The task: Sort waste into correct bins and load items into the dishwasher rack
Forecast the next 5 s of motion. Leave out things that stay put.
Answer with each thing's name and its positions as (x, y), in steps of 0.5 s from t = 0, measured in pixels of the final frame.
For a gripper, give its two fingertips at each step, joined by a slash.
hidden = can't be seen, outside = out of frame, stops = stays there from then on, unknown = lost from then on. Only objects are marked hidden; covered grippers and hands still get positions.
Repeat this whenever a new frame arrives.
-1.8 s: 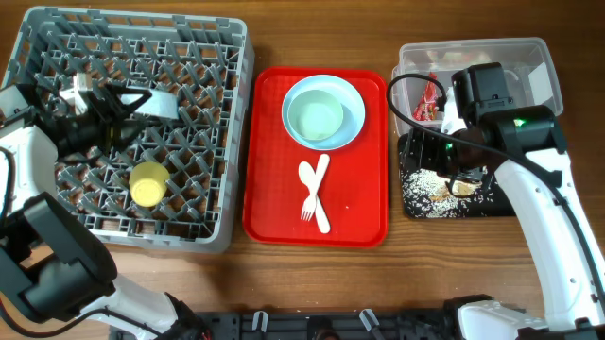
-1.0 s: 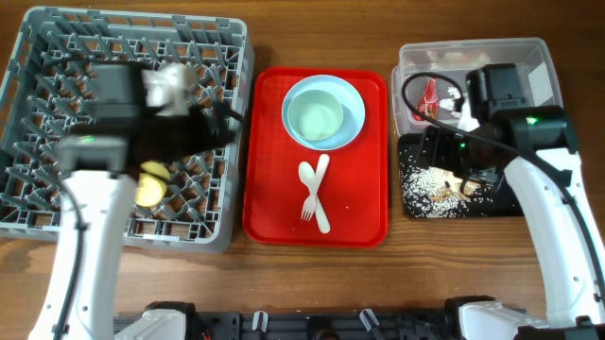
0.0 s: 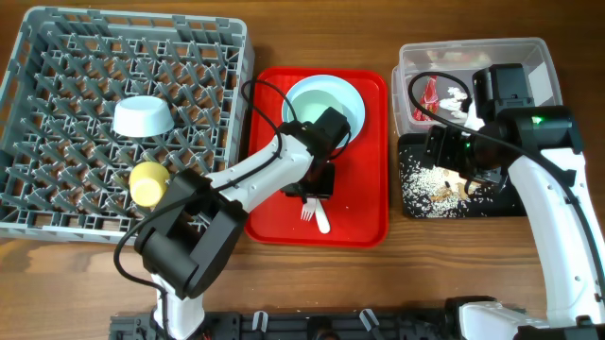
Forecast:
white plastic fork: (315, 188) (316, 189) (314, 195) (270, 147) (204, 117) (211, 125) (217, 133) hidden hidden hidden hidden
robot's left gripper: (304, 192)/(321, 194) (314, 197)/(322, 198) (314, 201)/(315, 201) (268, 145)/(268, 145) (202, 116)/(203, 116) (214, 134)/(216, 134) (222, 129)/(244, 126) (248, 173)/(248, 173) (225, 175)/(225, 175) (217, 172)/(217, 172) (223, 162)/(224, 162)

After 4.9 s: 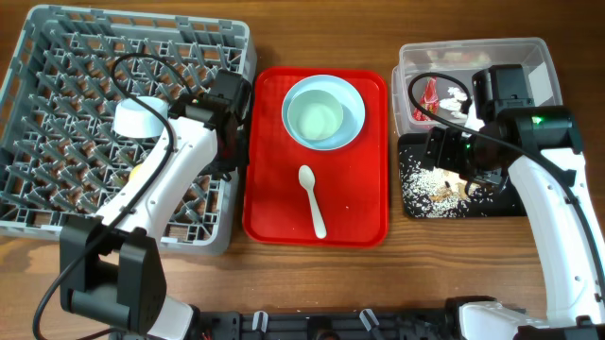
white plastic spoon: (312, 200) (312, 200) (312, 200) (312, 200) (312, 200) (310, 197) (301, 185) hidden hidden hidden (228, 135)
robot's left gripper: (222, 165)/(222, 165) (226, 157)/(226, 157) (218, 157)/(233, 155) (272, 175)/(319, 166) (294, 197)/(327, 194) (311, 196)/(312, 196) (280, 158)/(282, 158) (205, 118)/(206, 118) (207, 125)/(232, 123) (318, 105)/(351, 118) (330, 132)/(340, 136)

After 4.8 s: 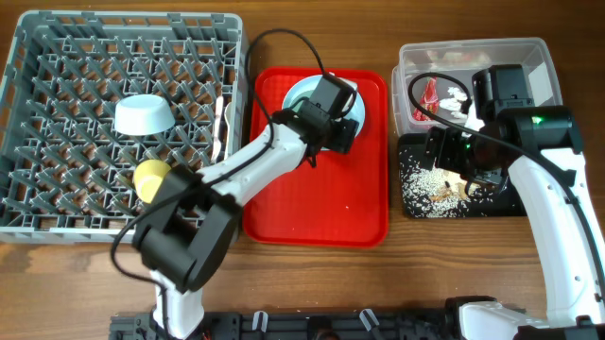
pale green bowl: (316, 114) (313, 117) hidden (205, 82) (192, 87) (181, 102) (178, 107) stops
light blue plate: (323, 112) (320, 115) (320, 117) (320, 117) (320, 117) (320, 117) (320, 117) (320, 117) (320, 117) (313, 125) (296, 142)
robot's left gripper: (325, 121)/(351, 132) (333, 128)/(333, 128) (296, 87)/(296, 87) (215, 68)/(215, 68) (191, 83)/(192, 78) (165, 91)/(165, 79) (137, 95)/(154, 72) (195, 99)/(238, 89) (315, 123)/(357, 136) (318, 150)/(343, 158) (328, 165)/(332, 166)

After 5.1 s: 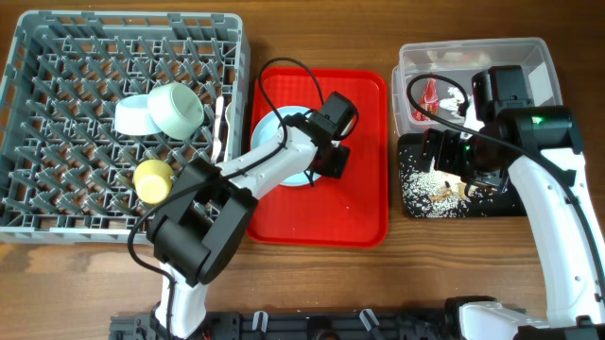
light blue plate: (293, 145) (294, 150) (294, 150) (294, 149) (248, 104) (221, 80) (229, 85) stops
robot's left gripper: (329, 165)/(333, 166) (333, 168)/(335, 169) (333, 169)/(333, 169) (334, 162)/(334, 162) (293, 95)/(293, 95) (225, 65)/(225, 65) (208, 83)/(232, 66) (160, 138)/(205, 117) (147, 183)/(198, 166) (153, 209)/(205, 199) (153, 209)/(205, 199)
robot's right gripper: (419, 162)/(469, 176) (419, 162)/(469, 176) (419, 164)/(469, 178) (420, 164)/(469, 178) (420, 164)/(469, 178) (420, 164)/(469, 179) (420, 165)/(469, 179) (412, 112)/(459, 121) (422, 134)/(473, 141) (448, 188)/(504, 192) (449, 189)/(505, 193)

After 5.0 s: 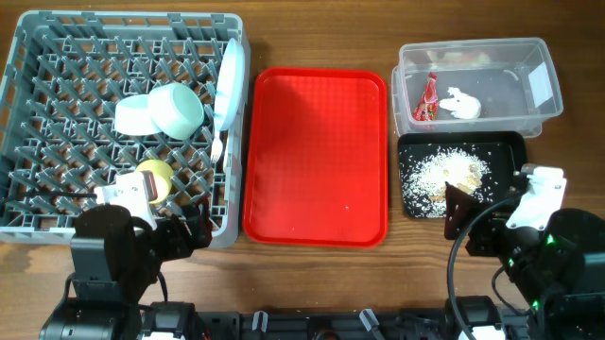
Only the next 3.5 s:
robot's left gripper: (153, 209)/(205, 199) (154, 210)/(205, 200) (154, 210)/(205, 200) (154, 210)/(205, 200) (154, 210)/(205, 200) (139, 199)/(192, 188) (149, 172)/(198, 170) (160, 181)/(206, 178)
robot's right gripper: (449, 189)/(505, 193) (459, 176)/(515, 173) (426, 172)/(475, 166) (420, 177)/(470, 170) stops

